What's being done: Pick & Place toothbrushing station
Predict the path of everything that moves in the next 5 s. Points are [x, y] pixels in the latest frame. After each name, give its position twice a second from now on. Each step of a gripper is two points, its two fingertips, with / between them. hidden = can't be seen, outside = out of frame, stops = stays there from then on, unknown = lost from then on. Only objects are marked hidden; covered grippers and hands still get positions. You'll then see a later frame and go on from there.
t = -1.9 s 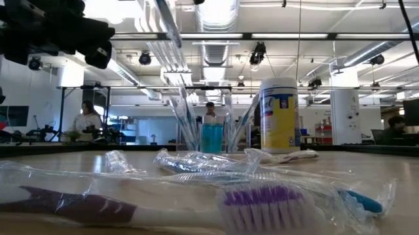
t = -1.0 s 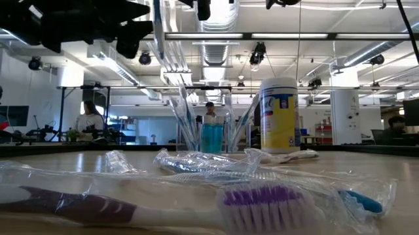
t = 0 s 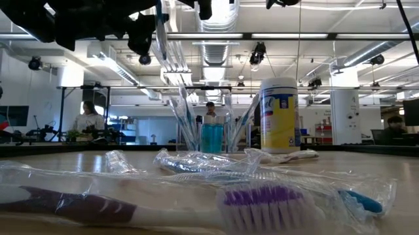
wrapped blue toothbrush: [160, 22] [159, 23] [160, 34] [172, 59] [191, 90] [186, 106] [188, 117] [187, 117] stops
robot's left gripper: [167, 14]/outside [163, 5]/[162, 4] [165, 21]/[164, 20] [175, 55]/[175, 55] [193, 84]/[193, 84] [185, 100]/[186, 100] [187, 114]/[187, 113] [186, 110]/[191, 106] [180, 102]/[187, 96] [186, 96]/[193, 90] [196, 86]/[203, 85]
robot's right gripper: outside outside outside outside outside [302, 8]/[302, 9] stops

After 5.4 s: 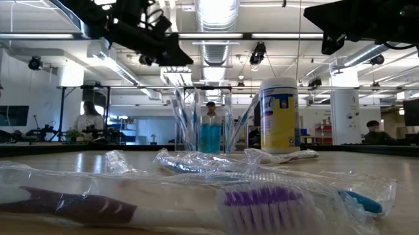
robot's left gripper: [185, 63]/[191, 61] [193, 62]/[193, 62] [202, 88]/[202, 88] [187, 87]/[187, 87] [168, 10]/[168, 10] [128, 21]/[128, 21] [121, 33]/[121, 33] [122, 29]/[119, 26] [122, 30]/[119, 27] [122, 31]/[120, 29] [122, 36]/[120, 35]
robot's right gripper: [303, 13]/[303, 13] [303, 12]/[303, 12] [303, 13]/[303, 13] [303, 13]/[303, 13] [303, 16]/[303, 16] [302, 24]/[302, 24] [299, 53]/[299, 53] [301, 73]/[301, 73] [288, 99]/[286, 100] [259, 102]/[258, 116] [247, 156]/[252, 165]

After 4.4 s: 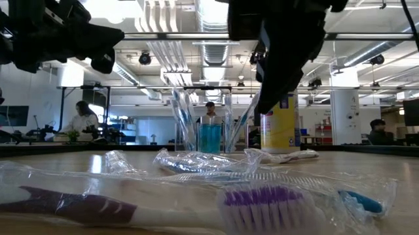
wrapped teal toothbrush: [291, 189] [291, 189] [285, 165] [274, 119] [247, 26] [205, 28] [200, 25] [196, 15] [196, 15] [196, 9] [203, 23]
wrapped blue toothbrush: [217, 172] [217, 172] [210, 172] [196, 173] [187, 174] stops
robot's left gripper: [122, 30]/[120, 28] [122, 35]/[120, 33] [122, 36]/[120, 35] [122, 37]/[120, 34] [119, 34]/[117, 33] [136, 22]/[131, 18] [171, 13]/[164, 4] outside outside outside [193, 3]/[193, 2]
robot's right gripper: [265, 102]/[262, 113] [252, 141]/[255, 152] [256, 182]/[261, 183] [264, 176]/[264, 176] [236, 31]/[236, 31] [199, 21]/[199, 21] [194, 19]/[194, 19] [191, 9]/[192, 10] [192, 10]/[192, 11] [192, 9]/[193, 10] [220, 5]/[222, 11]

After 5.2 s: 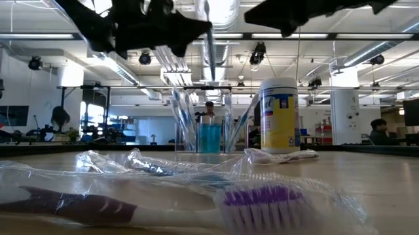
wrapped teal toothbrush: [210, 40] [238, 80] [238, 110] [237, 113] [236, 116] [241, 117] stops
robot's left gripper: [207, 24]/[207, 24] [238, 68]/[238, 68] [239, 94]/[239, 94] [240, 108]/[241, 108] [237, 104]/[240, 101] [227, 76]/[229, 70] outside outside [98, 12]/[98, 12] [102, 14]/[101, 13] [102, 20]/[101, 19]
robot's right gripper: [244, 17]/[244, 19] outside outside outside outside [306, 2]/[306, 2] [305, 7]/[305, 7] outside [296, 8]/[296, 8] [253, 47]/[253, 47] [204, 80]/[209, 93]

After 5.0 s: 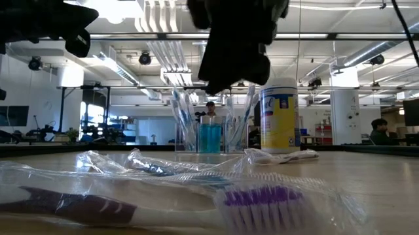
wrapped blue toothbrush: [187, 174] [187, 174] [188, 174] [193, 162] [202, 100] [212, 48] [226, 10] [212, 24] [190, 31] [186, 32] [186, 33]
robot's left gripper: [102, 20]/[101, 19] [102, 26]/[102, 25] [102, 26]/[102, 25] [103, 26]/[101, 24] [102, 26]/[102, 25] [102, 23]/[102, 23] [102, 24]/[102, 23] [122, 34]/[120, 32] [155, 40]/[152, 35] [183, 24]/[178, 19] [188, 14]/[182, 8]
robot's right gripper: [204, 80]/[209, 93] [167, 142]/[187, 151] [158, 161]/[178, 164] [174, 182]/[187, 180] [185, 158]/[185, 158] outside outside [209, 15]/[209, 15] [184, 19]/[184, 19] [183, 24]/[183, 24] [184, 24]/[184, 25]

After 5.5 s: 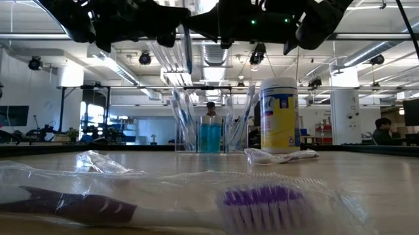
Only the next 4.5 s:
wrapped blue toothbrush: [187, 33] [183, 44] [182, 64] [182, 90] [184, 108] [185, 116] stops
robot's left gripper: [187, 12]/[186, 11] [183, 14]/[182, 13] [176, 53]/[176, 52] [183, 77]/[183, 77] [187, 101]/[188, 100] [188, 107]/[189, 107] [184, 100]/[191, 96] [153, 47]/[156, 42] [134, 28]/[134, 28] [127, 41]/[127, 41]
robot's right gripper: [184, 22]/[184, 23] [194, 9]/[197, 16] [248, 26]/[248, 30] [276, 43]/[276, 43] [270, 45]/[270, 45] [265, 47]/[265, 47] [265, 47]/[265, 47] [265, 49]/[265, 49] [265, 51]/[265, 51] [263, 66]/[263, 66]

